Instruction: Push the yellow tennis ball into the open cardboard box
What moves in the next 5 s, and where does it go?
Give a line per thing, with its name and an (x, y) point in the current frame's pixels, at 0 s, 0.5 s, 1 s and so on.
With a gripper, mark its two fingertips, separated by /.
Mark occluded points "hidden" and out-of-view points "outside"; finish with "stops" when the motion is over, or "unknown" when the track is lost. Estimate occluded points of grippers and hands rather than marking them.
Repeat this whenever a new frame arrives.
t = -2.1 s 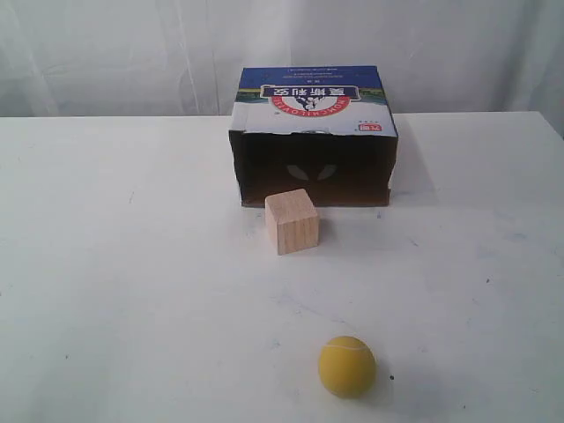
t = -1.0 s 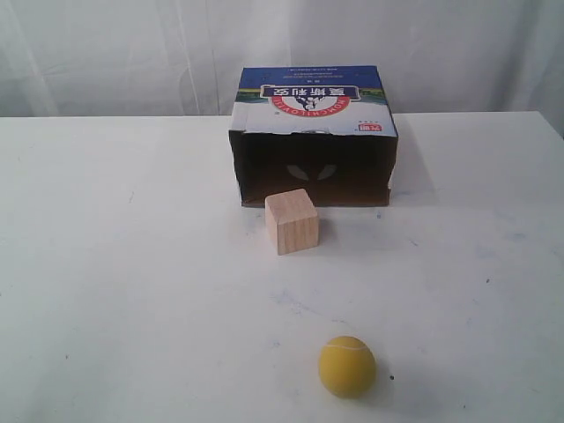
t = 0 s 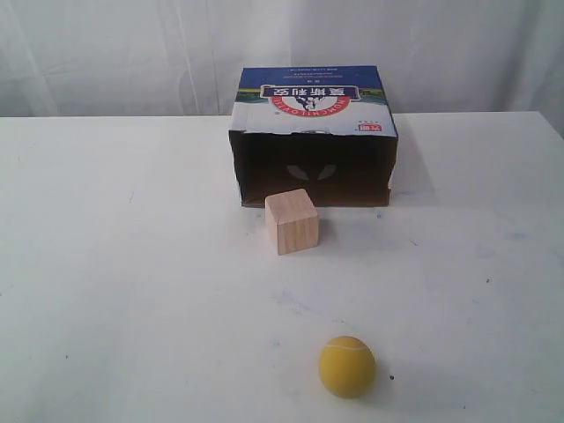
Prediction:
yellow tennis ball: (347, 367) (347, 367) (347, 367) (347, 367) (347, 367) (346, 358) (347, 343) (348, 328) (350, 310) (338, 290) (341, 278)
robot's right gripper: outside outside (547, 132)/(547, 132) (376, 315)/(376, 315) (337, 350)/(337, 350) (332, 358)/(332, 358) (337, 293)/(337, 293) (336, 304)/(336, 304) (345, 250)/(345, 250) (343, 280)/(343, 280) (351, 256)/(351, 256)

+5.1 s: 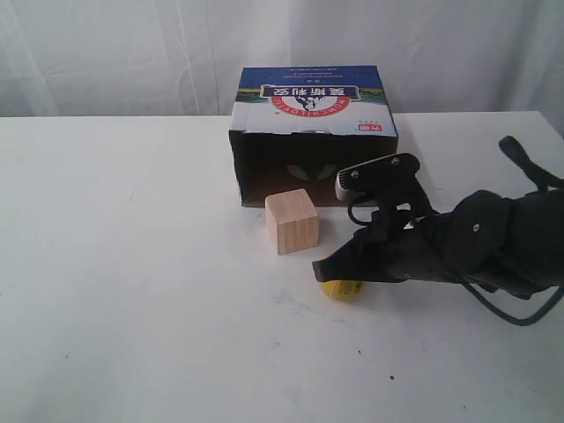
yellow tennis ball: (342, 277) (347, 271) (347, 260) (340, 241) (332, 221) (324, 202) (323, 202) (327, 179) hidden hidden hidden
robot's right gripper: (352, 251)/(352, 251) (353, 230)/(353, 230) (354, 229)/(354, 229) (330, 242)/(330, 242) (349, 231)/(349, 231) (357, 240)/(357, 240) (336, 211)/(336, 211) (342, 199)/(342, 199) (338, 169)/(338, 169) (393, 193)/(393, 193) outside

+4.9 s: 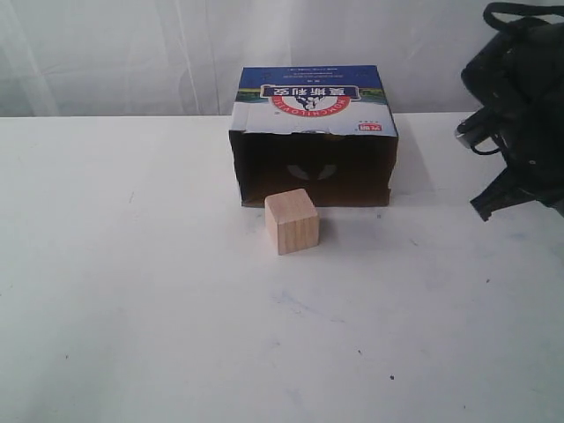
robot's right gripper: (562, 212)/(562, 212) outside outside outside outside outside outside outside stops

